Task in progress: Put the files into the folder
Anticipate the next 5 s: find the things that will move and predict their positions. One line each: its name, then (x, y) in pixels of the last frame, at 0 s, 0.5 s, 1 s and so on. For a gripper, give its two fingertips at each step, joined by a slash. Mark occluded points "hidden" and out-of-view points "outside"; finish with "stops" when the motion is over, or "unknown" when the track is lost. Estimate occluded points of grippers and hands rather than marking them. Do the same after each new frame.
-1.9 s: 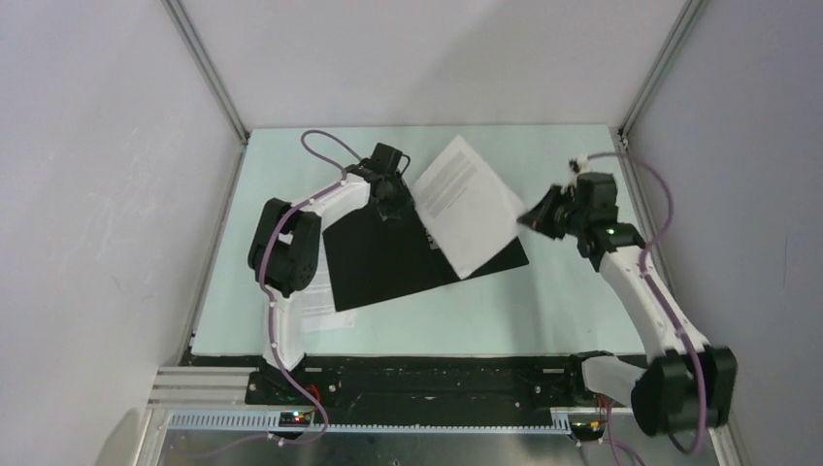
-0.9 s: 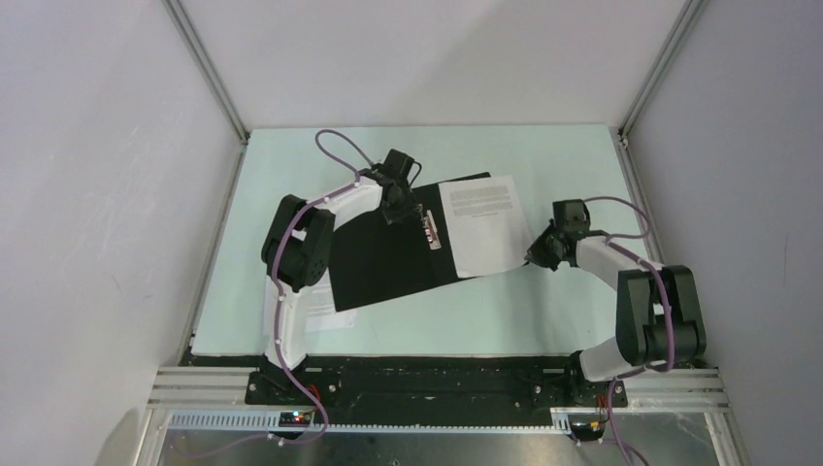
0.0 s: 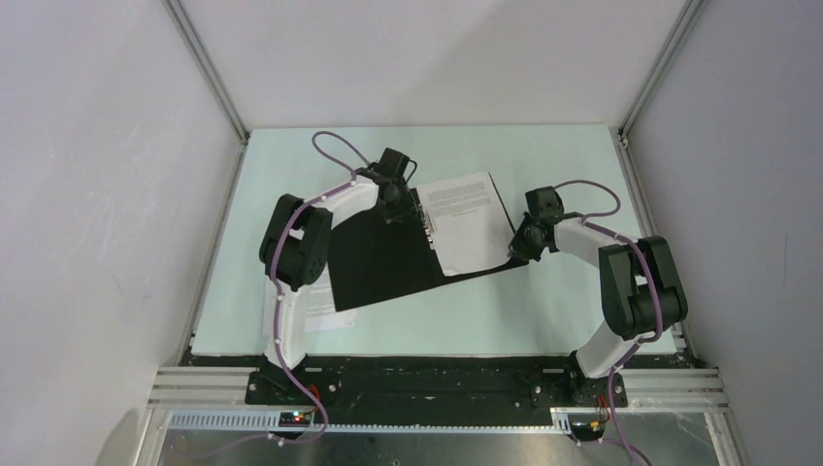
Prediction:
white sheets with full-page text: (310, 275) (310, 275) (310, 275) (310, 275) (310, 275) (310, 275) (310, 275) (309, 274) (306, 265) (290, 245) (274, 225)
robot's left gripper: (401, 220)/(413, 214) (401, 220)/(413, 214) (401, 220)/(413, 214) (400, 220)/(412, 214) (354, 231)/(373, 219) (262, 297)/(280, 269) (251, 307)/(275, 281) (255, 306)/(282, 284) (275, 292)/(289, 279) (286, 280)/(287, 278) (263, 230)/(263, 230)
robot's right gripper: (511, 253)/(511, 253) (516, 254)/(516, 254) (512, 256)/(512, 256) (507, 252)/(514, 256) (510, 238)/(536, 253) (388, 275)/(412, 272) (336, 319)/(355, 310) (332, 324)/(354, 314) (323, 324)/(345, 314) (321, 324)/(343, 314) (343, 272)/(368, 271)

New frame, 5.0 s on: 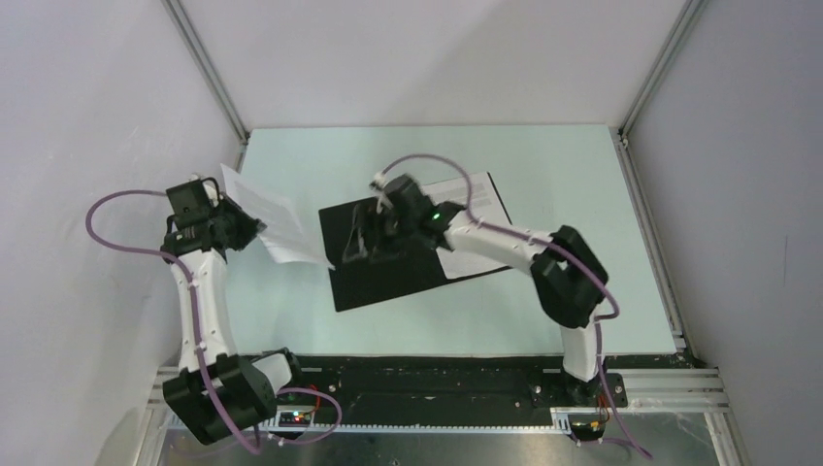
white sheets with full-page text: (273, 223) (310, 180) (345, 173) (359, 192) (364, 194) (365, 194) (358, 186) (358, 178) (368, 183) (398, 182) (472, 186)
robot's left gripper: (264, 226)/(264, 226) (296, 183)/(296, 183) (326, 174)/(326, 174) (343, 196)/(343, 196) (344, 193)/(344, 193) (347, 189)/(347, 189) (345, 177)/(345, 177) (344, 175)/(344, 175) (345, 179)/(345, 179) (338, 217)/(355, 198) (373, 211)/(394, 202)
robot's right gripper: (345, 259)/(369, 260) (364, 189)/(375, 211) (372, 188)/(376, 207) (382, 178)/(383, 190) (382, 188)/(387, 204) (375, 191)/(378, 207) (372, 186)/(373, 209) (375, 176)/(370, 201) (380, 177)/(374, 196) (407, 180)/(407, 180) (501, 183)/(501, 183)

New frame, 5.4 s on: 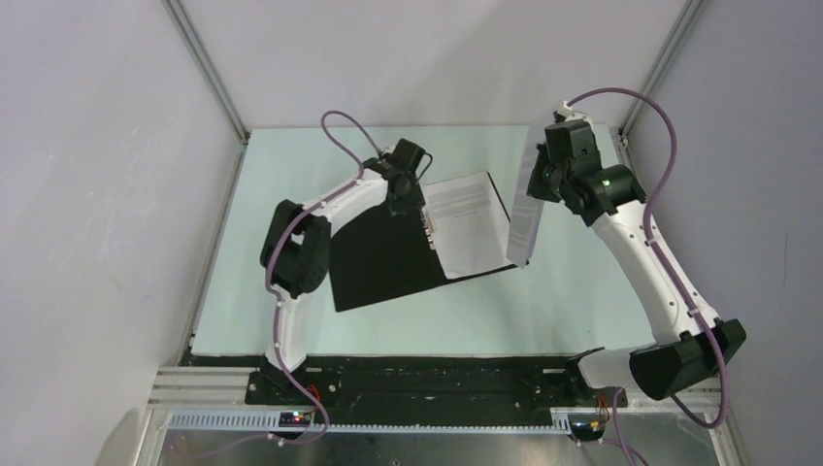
black folder: (418, 238) (418, 238) (417, 239) (412, 246) (393, 276) stops
white sheet with short text: (471, 225) (471, 225) (470, 226) (466, 237) (447, 270) stops
white sheets with full-page text: (530, 191) (533, 187) (534, 186) (526, 190) (487, 200) (483, 253) (476, 273) (464, 271) (460, 274) (454, 274) (448, 273)
robot's left gripper: (405, 211)/(418, 206) (424, 218)/(434, 215) (427, 220)/(432, 218) (421, 227)/(427, 226) (401, 258)/(407, 257) (402, 262)/(405, 262) (392, 252)/(410, 251) (385, 235)/(389, 234) (399, 231)/(399, 231) (400, 230)/(400, 230) (391, 221)/(393, 221)
robot's right gripper: (533, 185)/(533, 185) (535, 184)/(535, 184) (538, 183)/(538, 183) (531, 185)/(531, 185) (491, 197)/(491, 197) (499, 274)/(499, 274) (501, 267)/(501, 267) (483, 265)/(483, 265) (476, 268)/(476, 268) (460, 260)/(460, 260) (459, 263)/(459, 263)

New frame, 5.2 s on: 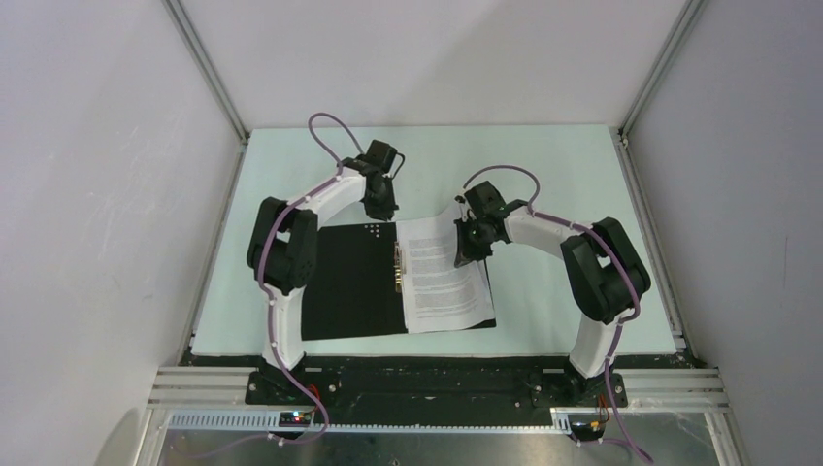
robot's left gripper: (387, 218)/(389, 218) (389, 223)/(390, 223) (384, 232)/(385, 232) (377, 267)/(377, 267) (377, 279)/(377, 279) (380, 277)/(380, 277) (380, 277)/(380, 277) (380, 277)/(380, 277) (381, 276)/(381, 276) (403, 199)/(407, 198) (429, 208)/(431, 207)
robot's right gripper: (457, 265)/(457, 265) (452, 263)/(471, 264) (466, 258)/(497, 260) (464, 275)/(495, 279) (457, 274)/(488, 278) (457, 277)/(488, 280) (464, 277)/(497, 282) (462, 297)/(494, 302) (460, 300)/(493, 304) (450, 328)/(479, 327) (444, 349)/(451, 349)

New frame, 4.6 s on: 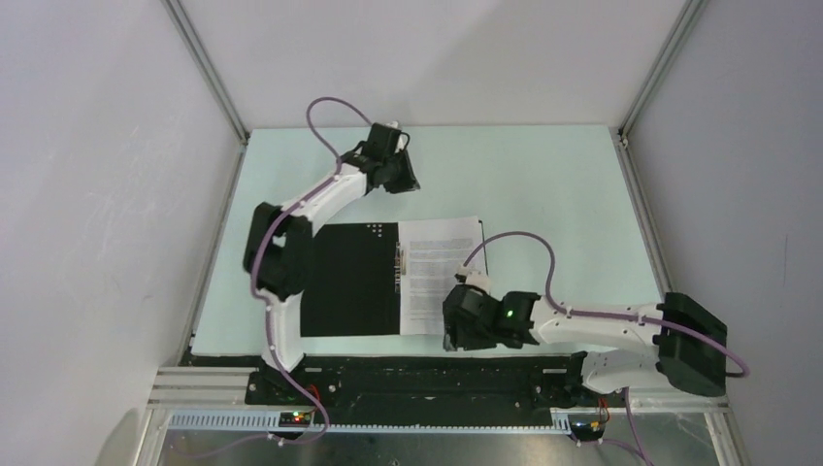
robot's left gripper: (415, 187)/(418, 187) (432, 212)/(433, 212) (433, 222)/(434, 221) (433, 222)/(435, 222) (429, 222)/(432, 221) (403, 194)/(418, 189) (362, 284)/(362, 284) (366, 294)/(366, 294) (367, 293)/(367, 293) (367, 290)/(367, 290) (351, 287)/(351, 287)
robot's right gripper: (446, 343)/(468, 342) (439, 346)/(445, 346) (437, 334)/(442, 335) (432, 333)/(440, 333) (425, 334)/(448, 334) (467, 292)/(500, 300) (472, 306)/(504, 315) (458, 307)/(488, 314) (458, 311)/(489, 318) (439, 290)/(473, 294) (399, 260)/(416, 261)

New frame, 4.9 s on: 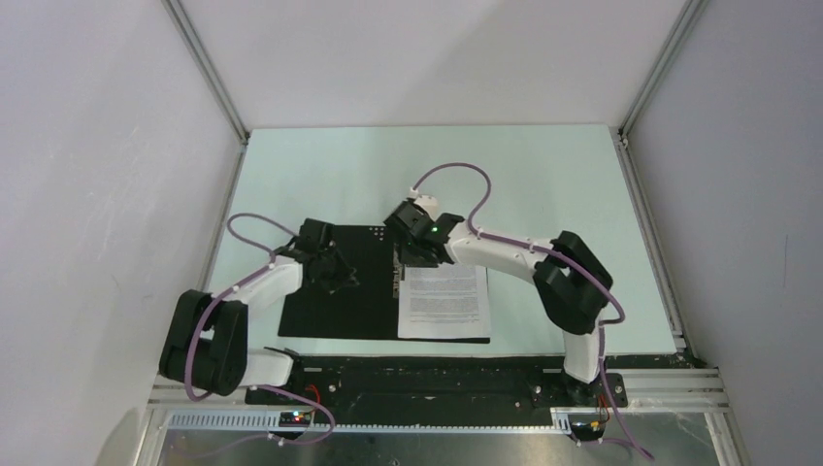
robot's left gripper: (356, 282)/(356, 282) (345, 298)/(345, 298) (344, 298)/(344, 298) (344, 298)/(344, 298) (344, 298)/(344, 298) (344, 297)/(344, 297) (344, 296)/(344, 296) (343, 294)/(343, 294) (336, 265)/(336, 265) (340, 280)/(340, 280) (341, 279)/(341, 279)
robot's right gripper: (401, 262)/(420, 262) (400, 267)/(411, 267) (401, 267)/(408, 267) (402, 272)/(405, 272) (401, 280)/(408, 280) (399, 291)/(412, 289) (401, 262)/(416, 262) (390, 262)/(401, 262) (393, 279)/(403, 278) (395, 285)/(406, 283) (396, 287)/(409, 284)

